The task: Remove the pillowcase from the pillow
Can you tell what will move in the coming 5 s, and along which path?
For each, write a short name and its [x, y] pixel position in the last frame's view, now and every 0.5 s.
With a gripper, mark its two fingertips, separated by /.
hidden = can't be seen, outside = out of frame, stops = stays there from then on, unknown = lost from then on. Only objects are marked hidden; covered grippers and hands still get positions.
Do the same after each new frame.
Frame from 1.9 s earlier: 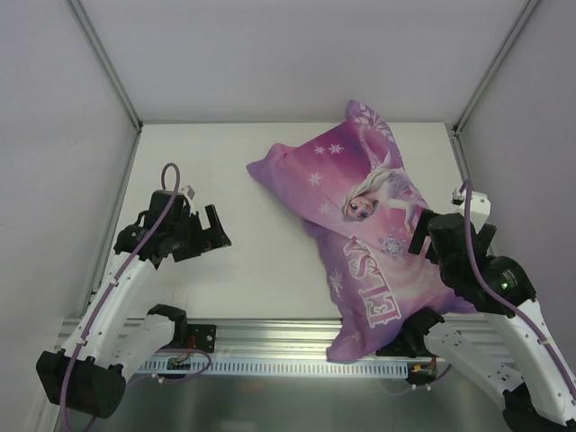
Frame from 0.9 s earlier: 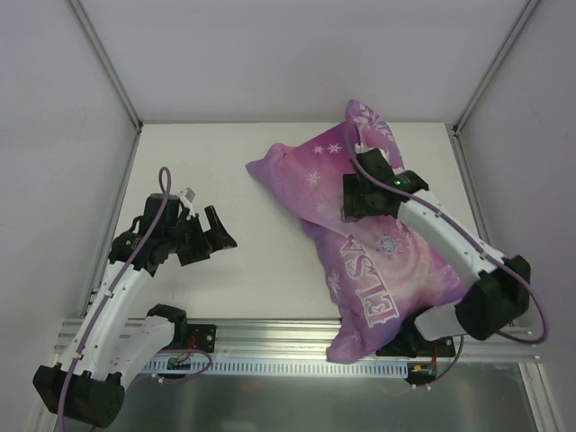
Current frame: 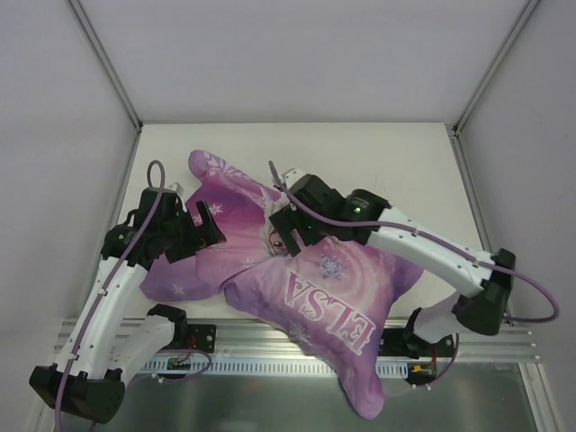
pink and purple pillowcase: [286, 270] [283, 264] [285, 248] [287, 246] [286, 248] [286, 248] [291, 238] [281, 274] [283, 275] [276, 286] [288, 210]
robot's left gripper: [194, 251]/[224, 238] [208, 257]/[219, 251] [215, 225]/[216, 224] [198, 224]/[228, 211] [170, 251]/[201, 233] [198, 252]/[200, 250] [196, 223]/[196, 223] [168, 217]/[169, 216] [168, 239]/[168, 238] [151, 237]/[152, 236] [180, 147]/[206, 127]
robot's right gripper: [288, 243]/[315, 224] [339, 283]/[365, 272] [366, 205]/[366, 205] [355, 201]/[387, 201] [373, 255]/[403, 258] [350, 303]/[376, 301] [377, 268]/[377, 268] [411, 248]/[411, 248] [414, 252]/[414, 252] [424, 253]/[424, 253] [380, 126]/[412, 132]

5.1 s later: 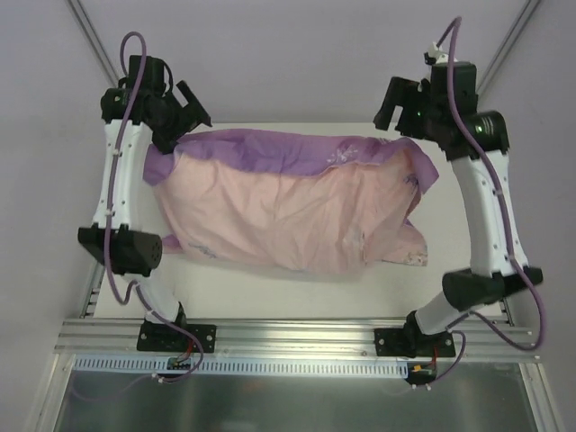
pink and purple pillowcase: [290, 198] [279, 185] [279, 184] [273, 195] [260, 216] [257, 214] [256, 214] [259, 216] [259, 214] [261, 214] [254, 218]
robot's left gripper: [182, 146]/[209, 124] [173, 144]/[202, 124] [194, 200]/[222, 186] [239, 246]/[240, 246] [231, 207]/[232, 207] [264, 208]/[266, 207] [275, 220]/[285, 221] [301, 223]/[334, 233] [303, 219]/[304, 220] [271, 200]/[272, 201] [271, 204]/[272, 204]
robot's right gripper: [377, 120]/[410, 127] [373, 146]/[402, 156] [346, 138]/[368, 147] [337, 191]/[337, 191] [293, 253]/[315, 251] [348, 217]/[379, 220] [343, 216]/[345, 217] [369, 239]/[369, 239] [382, 249]/[382, 249] [378, 250]/[378, 250] [351, 231]/[379, 232]

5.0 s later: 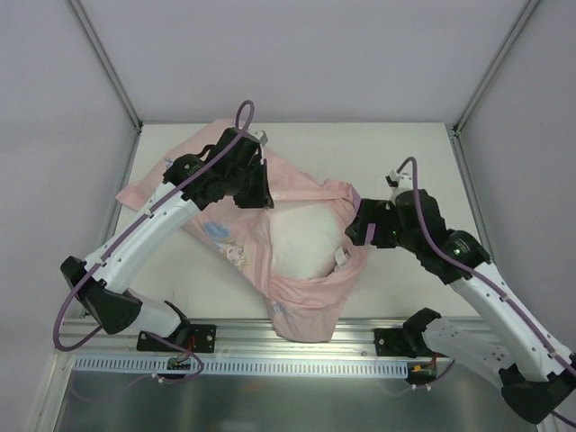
pink and purple pillowcase: [254, 218] [258, 219] [257, 222] [252, 228] [249, 227] [248, 225] [248, 223] [251, 228] [249, 231] [244, 231] [242, 220]
white pillow: [257, 214] [260, 214] [260, 217] [257, 223] [254, 222] [254, 220] [254, 219] [257, 221] [259, 224] [253, 216] [251, 204]
robot's left gripper: [272, 204]/[273, 204] [272, 210]/[273, 210] [270, 218]/[271, 218] [302, 197]/[330, 206] [333, 210]/[362, 225] [322, 209]/[354, 222] [329, 222]/[330, 223] [325, 225]/[326, 226] [319, 226]/[320, 227] [313, 197]/[314, 197] [313, 176]/[314, 176]
robot's right gripper: [348, 230]/[376, 230] [376, 213]/[376, 213] [367, 203]/[367, 203] [362, 210]/[362, 210] [365, 219]/[365, 219] [369, 226]/[369, 226] [371, 226]/[371, 226] [369, 201]/[369, 201] [360, 209]/[360, 209] [354, 239]/[354, 239] [346, 249]/[368, 251]

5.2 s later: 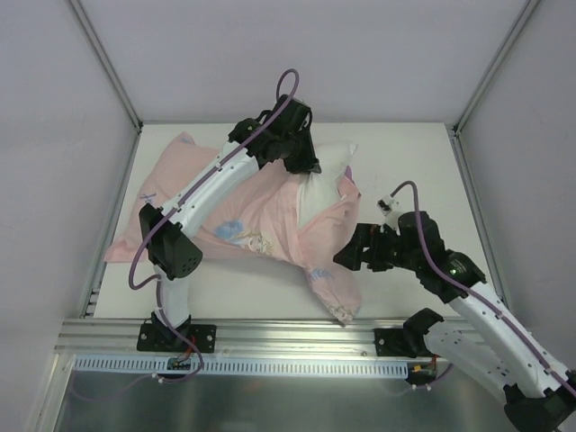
pink and purple pillowcase: [241, 216] [241, 214] [230, 219] [214, 222] [201, 224] [192, 210] [190, 212] [191, 218] [191, 218] [192, 219] [195, 222]
white pillow: [250, 200] [252, 198] [238, 197] [223, 198] [212, 199] [199, 185] [201, 188] [207, 196] [207, 196] [209, 198] [216, 202]
robot's left gripper: [319, 171]/[320, 170] [318, 162]/[320, 161] [296, 150]/[297, 149] [272, 144]/[273, 142] [247, 135]/[247, 134] [200, 106]/[200, 104] [236, 134]/[236, 133] [242, 140]/[243, 139] [242, 140]/[243, 138] [240, 139]/[241, 138] [231, 137]/[232, 135]
robot's right gripper: [335, 258]/[358, 257] [335, 264]/[335, 264] [329, 291]/[329, 291] [312, 297]/[312, 297] [326, 294]/[326, 294] [344, 310]/[344, 310] [319, 260]/[348, 258] [305, 233]/[307, 232] [302, 245]/[323, 240] [296, 232]/[296, 232] [310, 250]/[310, 250]

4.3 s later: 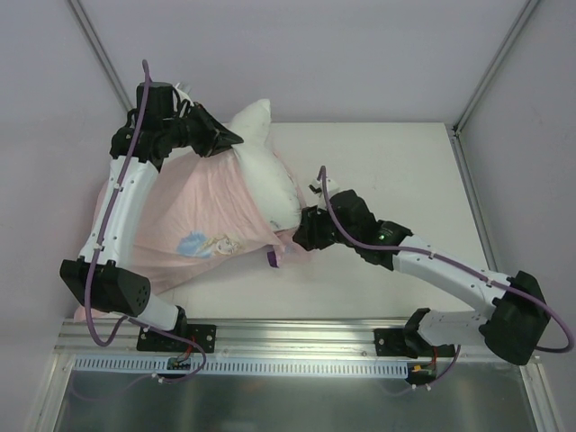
pink and purple pillowcase: [191, 218] [194, 221] [197, 224] [220, 236] [230, 238] [234, 236] [249, 233] [268, 232] [284, 221] [288, 213] [279, 222]
white pillow: [207, 196] [213, 200] [220, 204] [250, 233] [257, 238] [259, 238] [311, 225] [338, 223] [351, 207] [353, 201] [363, 209]
robot's left gripper: [242, 140]/[242, 138] [231, 136]/[231, 135] [242, 143]/[242, 142] [310, 201]/[336, 189] [272, 179]/[304, 175] [259, 220]/[260, 219] [219, 202]/[220, 202] [195, 221]/[228, 210] [215, 262]/[229, 255] [201, 238]/[201, 237] [142, 238]/[143, 237]
robot's right gripper: [294, 238]/[304, 233] [312, 248]/[312, 248] [298, 279]/[310, 277] [358, 238]/[385, 242] [350, 222]/[374, 230] [322, 229]/[323, 229] [397, 201]/[397, 201] [415, 204]/[416, 204] [421, 172]/[421, 173] [424, 169]/[424, 169] [431, 177]/[432, 177]

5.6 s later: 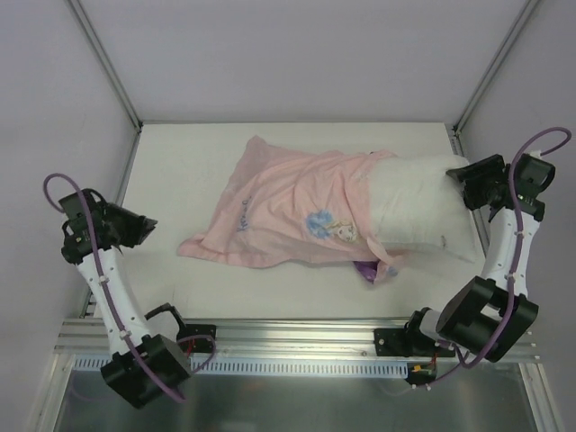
pink and purple pillowcase: [292, 209] [283, 207] [291, 220] [304, 239] [302, 239] [297, 239] [295, 243] [297, 227] [277, 227] [294, 225] [297, 225]
white pillow: [373, 205] [357, 212] [360, 222] [372, 228] [367, 226] [364, 230] [364, 230] [370, 219] [369, 219] [371, 221] [374, 216]
robot's left gripper: [153, 225]/[155, 221] [214, 202]/[240, 184] [258, 236]/[282, 229] [251, 235]/[277, 227] [231, 192]/[258, 175] [228, 171]/[249, 149] [240, 186]/[241, 185] [166, 165]/[166, 165] [134, 160]/[134, 159] [195, 186]/[224, 174] [236, 269]/[265, 280]
robot's right gripper: [449, 172]/[455, 187] [424, 175]/[448, 194] [429, 182]/[464, 196] [392, 203]/[422, 213] [393, 205]/[393, 205] [390, 213]/[390, 213] [389, 213]/[390, 213] [433, 207]/[433, 207] [433, 208]/[433, 208] [437, 207]/[437, 207] [433, 196]/[433, 196]

